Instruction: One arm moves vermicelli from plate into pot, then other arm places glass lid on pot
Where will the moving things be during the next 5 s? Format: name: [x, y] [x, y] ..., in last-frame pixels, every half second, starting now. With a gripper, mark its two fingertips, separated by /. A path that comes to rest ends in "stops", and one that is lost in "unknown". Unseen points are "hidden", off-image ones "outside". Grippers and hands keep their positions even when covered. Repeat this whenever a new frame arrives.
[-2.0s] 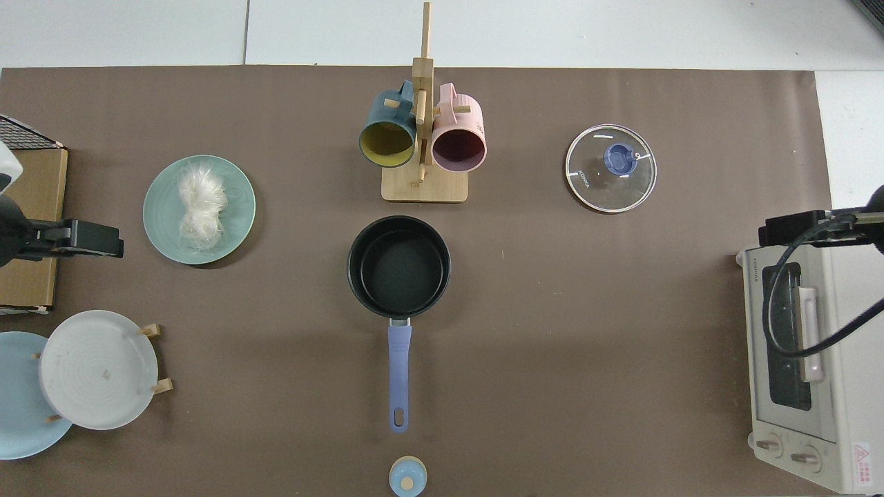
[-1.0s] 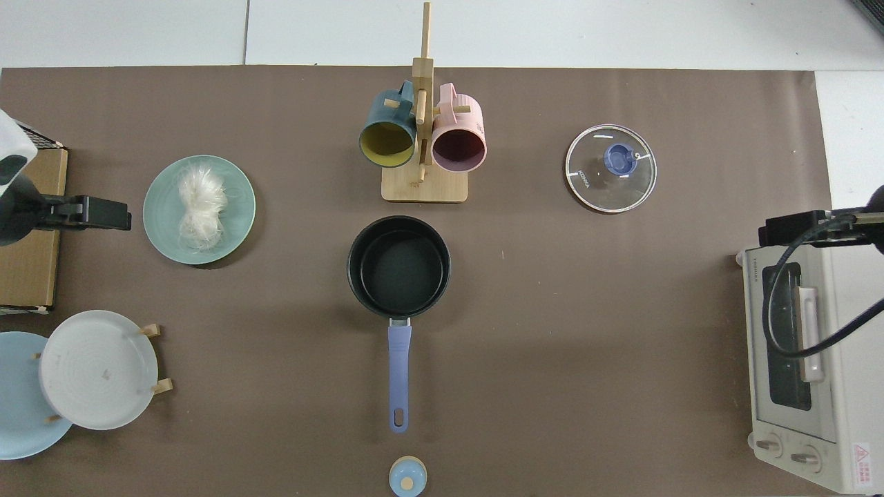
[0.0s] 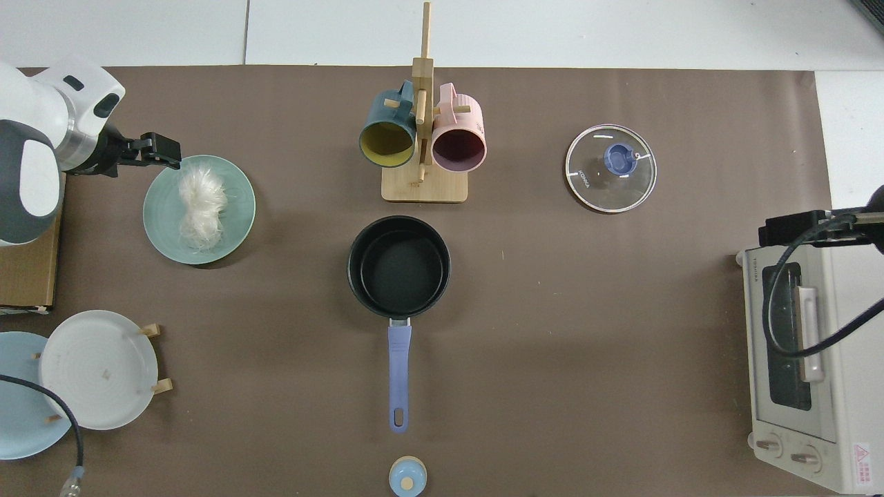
white vermicelli bundle: [202, 206] [202, 206] [202, 206] [202, 206] [202, 206] [196, 196] [236, 212] [346, 260] [394, 277] [402, 276] [400, 269]
robot's left gripper: [175, 163]/[117, 171] [219, 180]/[167, 188] [225, 200]/[173, 206] [225, 187]/[175, 196] [228, 195]/[180, 207] [217, 184]/[194, 192] [237, 192]/[212, 199] [373, 242]/[347, 249] [416, 256]/[393, 262] stops
robot's right gripper: [843, 238]/[768, 239] [843, 238]/[768, 239] [843, 238]/[768, 239] [843, 238]/[768, 239] [843, 238]/[768, 239] [849, 238]/[774, 238] [865, 246]/[792, 244] [773, 210]/[712, 207] [690, 174]/[637, 173] [656, 167]/[608, 167] [649, 163]/[603, 164]

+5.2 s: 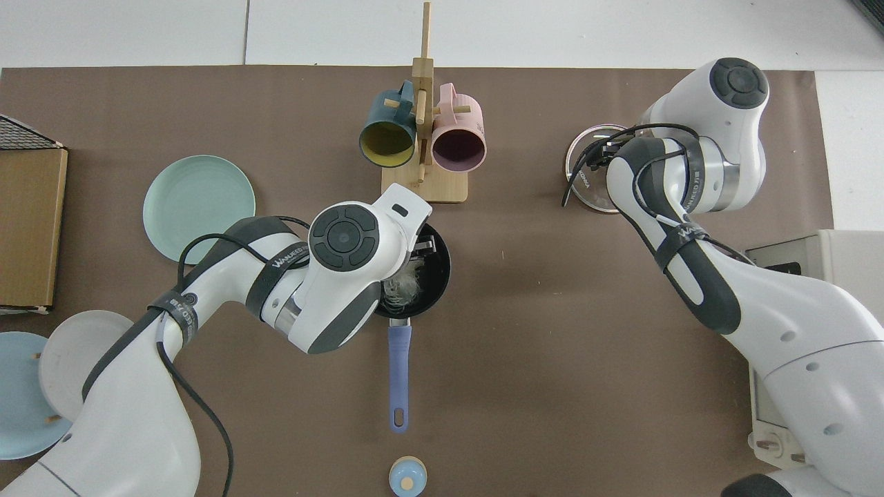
glass lid with blue knob: [610, 168] [610, 166] [618, 153] [625, 170] [612, 242] [533, 287] [448, 285] [407, 271] [395, 265] stops
robot's left gripper: [421, 252]/[380, 260] [359, 207]/[302, 222] [222, 203]/[152, 215] [129, 228]/[56, 231] [137, 234]/[64, 236] stops
robot's right gripper: [642, 165]/[596, 167] [633, 161]/[602, 165] [632, 150]/[610, 153] [642, 164]/[617, 168] [632, 242]/[606, 246] [545, 288]/[518, 286] [469, 285]/[443, 279] [419, 270]/[395, 262] [417, 265]/[393, 258] [412, 266]/[388, 258] [408, 266]/[385, 259]

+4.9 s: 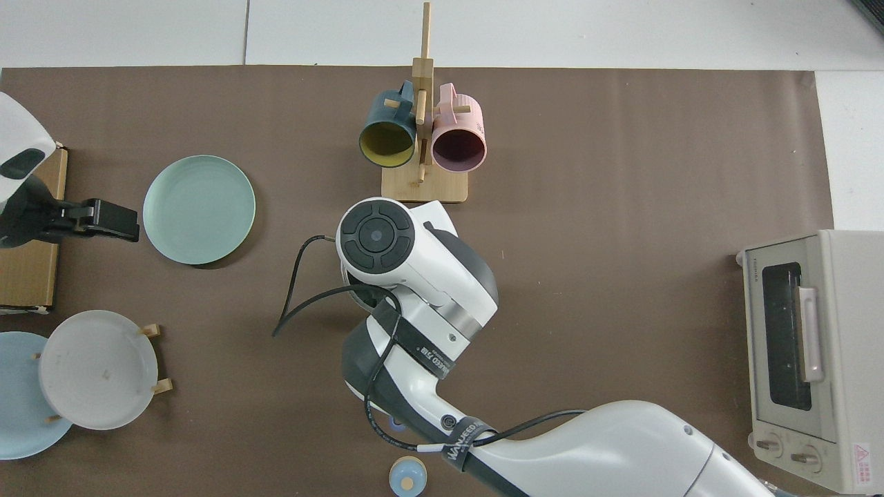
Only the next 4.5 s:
robot's right gripper: [408, 266]/[385, 259] [408, 266]/[385, 258] [409, 265]/[385, 257] [423, 269]/[376, 254] [434, 269]/[380, 250] [529, 210]/[465, 193] [661, 179]/[594, 167] [801, 170]/[727, 150] [882, 260]/[807, 238] [875, 269]/[800, 251]

